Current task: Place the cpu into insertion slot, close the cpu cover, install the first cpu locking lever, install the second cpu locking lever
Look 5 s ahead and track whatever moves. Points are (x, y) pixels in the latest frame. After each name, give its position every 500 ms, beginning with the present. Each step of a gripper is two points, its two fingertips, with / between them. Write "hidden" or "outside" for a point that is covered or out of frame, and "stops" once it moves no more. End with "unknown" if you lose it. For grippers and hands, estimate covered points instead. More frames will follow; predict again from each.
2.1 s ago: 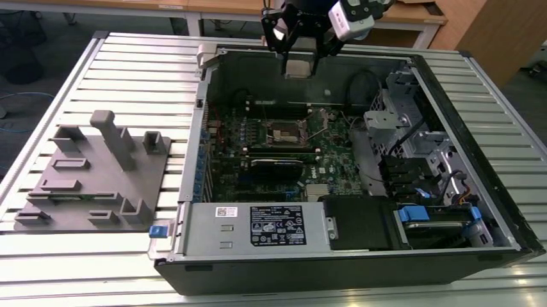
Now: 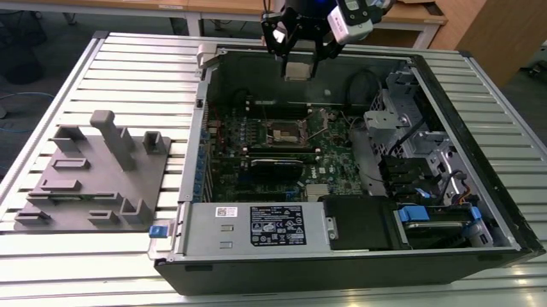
silver cpu chip: (297, 71) (297, 71) (297, 72) (297, 73) (297, 74) (296, 77) (295, 79) stops

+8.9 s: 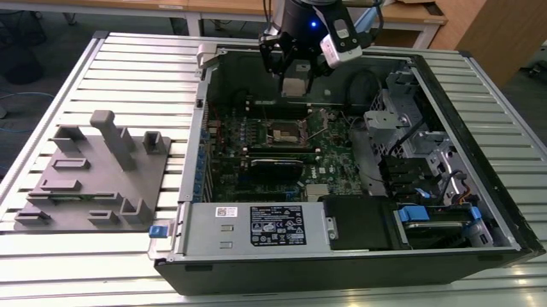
silver cpu chip: (294, 87) (293, 88) (293, 89) (292, 90) (291, 92) (290, 96) (289, 99) (287, 102) (287, 105) (286, 107) (286, 110)
gripper: (305, 97)/(282, 96) (305, 98)/(282, 97) (305, 98)/(282, 97) (304, 99)/(281, 98) (303, 101)/(280, 100) (300, 104)/(278, 104) (299, 108)/(277, 107) (298, 111)/(276, 110) (297, 114)/(275, 114) (296, 116)/(275, 116) (296, 119)/(274, 118)

